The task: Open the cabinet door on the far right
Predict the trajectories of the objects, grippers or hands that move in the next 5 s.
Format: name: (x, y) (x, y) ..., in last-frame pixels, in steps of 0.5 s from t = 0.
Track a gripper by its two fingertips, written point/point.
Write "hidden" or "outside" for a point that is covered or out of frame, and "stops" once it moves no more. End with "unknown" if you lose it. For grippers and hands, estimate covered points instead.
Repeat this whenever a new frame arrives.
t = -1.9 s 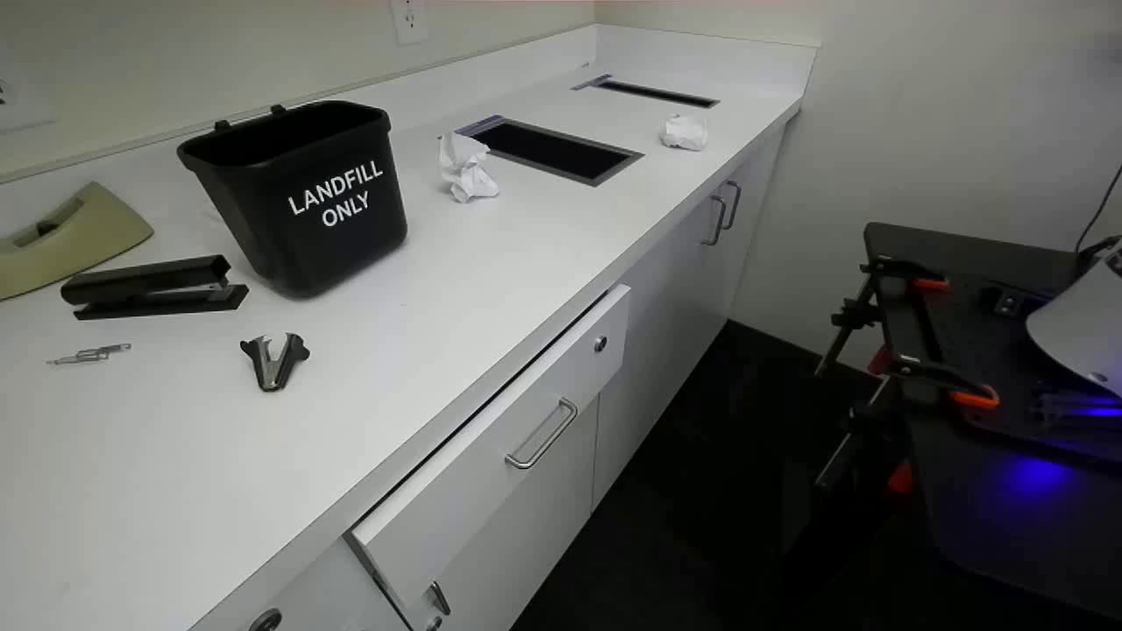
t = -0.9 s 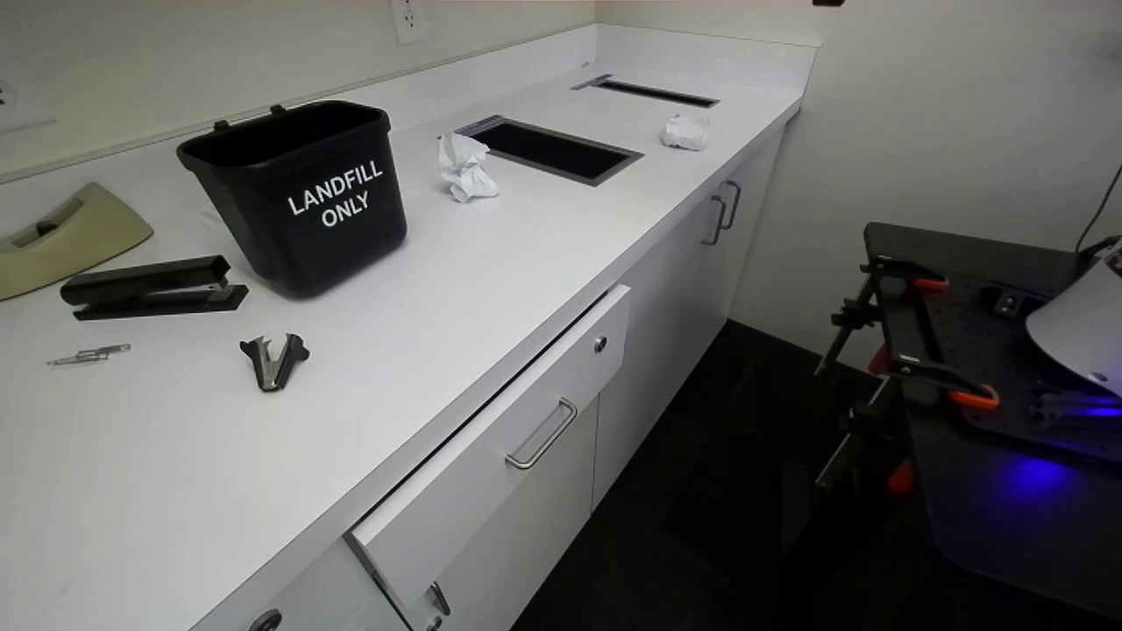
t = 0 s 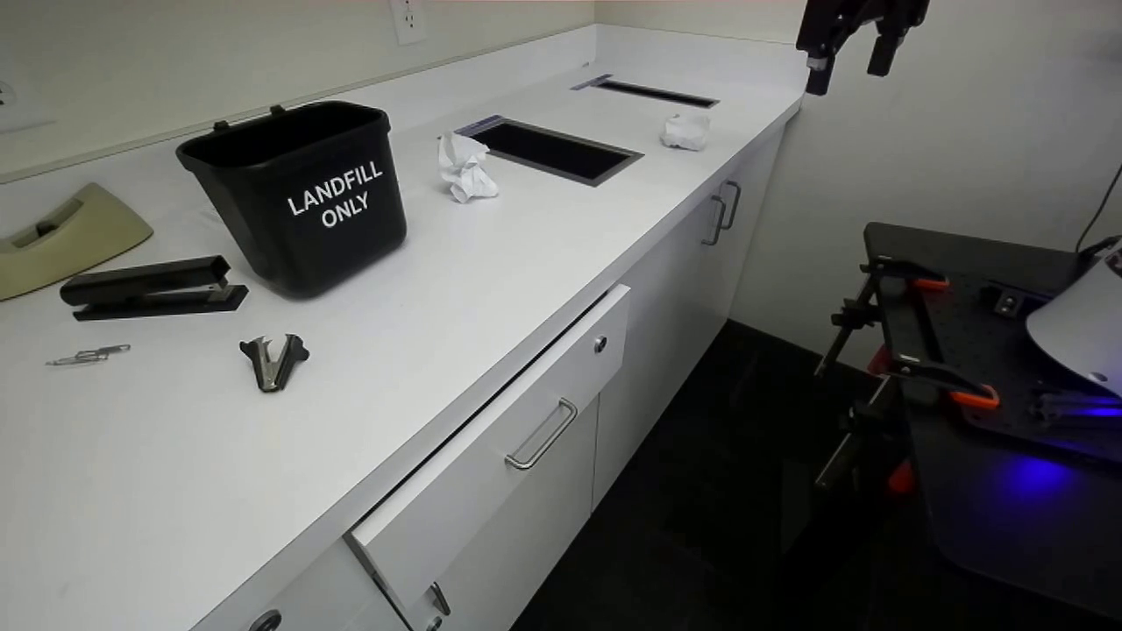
gripper: (873, 70)/(819, 86) (888, 82)/(826, 88) (903, 119)/(843, 110) (903, 135)/(843, 122) (913, 139)/(857, 121) (888, 163)/(850, 141) (856, 182)/(827, 160) (840, 183)/(819, 163) (797, 195)/(791, 179) (764, 205)/(767, 189) (747, 202)/(755, 186)

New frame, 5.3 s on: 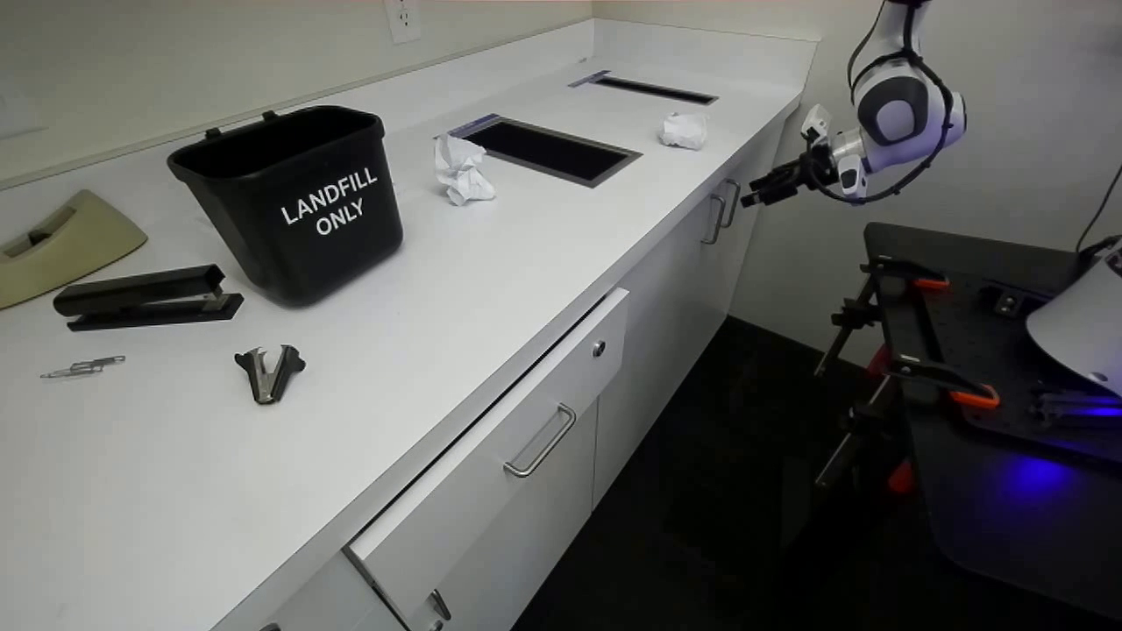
white cabinet door with metal handle: (728, 249) (728, 249) (731, 251) (747, 254) (770, 258) (786, 258) (802, 256) (818, 253) (831, 248) stops
gripper: (742, 204)/(750, 188) (736, 204)/(740, 197) (736, 205)/(736, 203) (764, 211)/(764, 209) (823, 219)/(823, 216) (863, 219)/(862, 217) (865, 219)/(864, 217) (921, 208)/(921, 205) (946, 193)/(945, 190) (943, 204)/(933, 185) (964, 185)/(941, 155)

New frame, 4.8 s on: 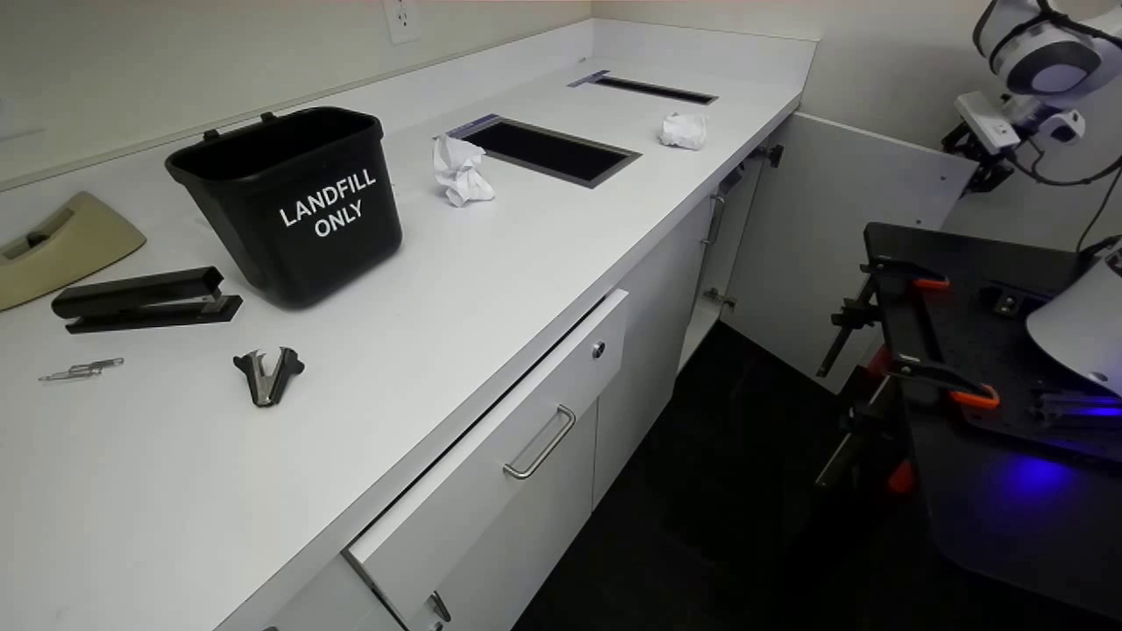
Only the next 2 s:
gripper: (953, 198)/(934, 170) (982, 159)/(956, 127) (990, 120)/(962, 85) (976, 97)/(948, 58) (969, 90)/(941, 48)

